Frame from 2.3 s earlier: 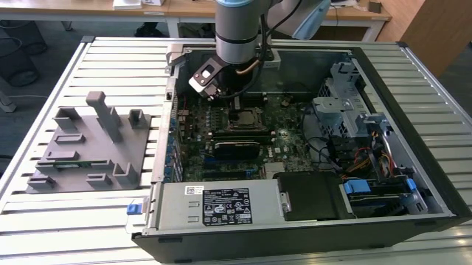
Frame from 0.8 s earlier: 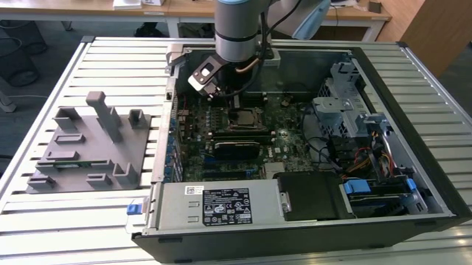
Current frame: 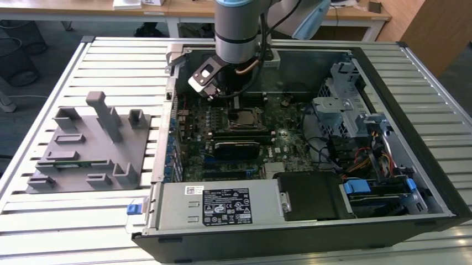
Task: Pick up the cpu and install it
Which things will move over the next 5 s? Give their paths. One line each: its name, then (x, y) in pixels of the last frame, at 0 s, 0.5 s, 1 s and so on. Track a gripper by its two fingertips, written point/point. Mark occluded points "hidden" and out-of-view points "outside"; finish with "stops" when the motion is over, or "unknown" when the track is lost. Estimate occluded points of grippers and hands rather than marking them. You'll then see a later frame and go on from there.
gripper: (232, 120)/(232, 120) (232, 120)/(232, 119) (232, 118)/(232, 118) (233, 119)/(233, 118) (236, 120)/(236, 120) (238, 121)/(238, 121) (239, 121)/(239, 121) (241, 121)/(241, 121) stops

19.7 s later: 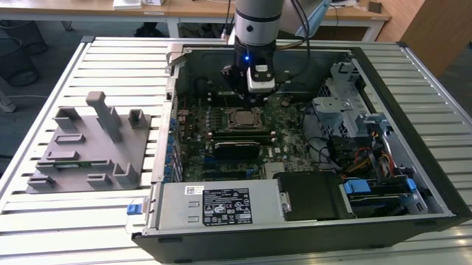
gripper: (246, 111)/(246, 110) (245, 109)/(245, 109) (244, 108)/(244, 108) (241, 108)/(241, 108) (240, 108)/(239, 108) (239, 108)/(239, 108) (234, 108)/(234, 108) (228, 108)/(228, 108) (226, 108)/(226, 108) stops

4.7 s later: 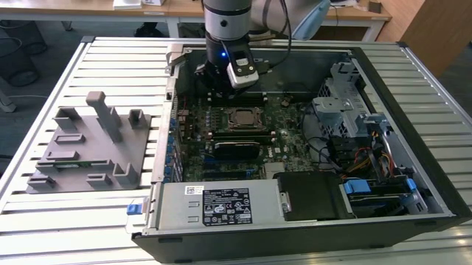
thin metal CPU socket lever: (221, 104) (222, 103) (223, 101) (224, 99) (224, 99) (224, 99) (224, 99) (225, 99) (228, 99) (233, 100) (235, 101)
gripper: (225, 108)/(225, 108) (223, 106)/(222, 106) (219, 103)/(219, 103) (218, 101)/(218, 101) (218, 101)/(218, 101) (218, 101)/(218, 101) (218, 98)/(217, 98) (217, 98)/(217, 98) (223, 98)/(223, 98) (229, 98)/(229, 98) (231, 100)/(231, 100)

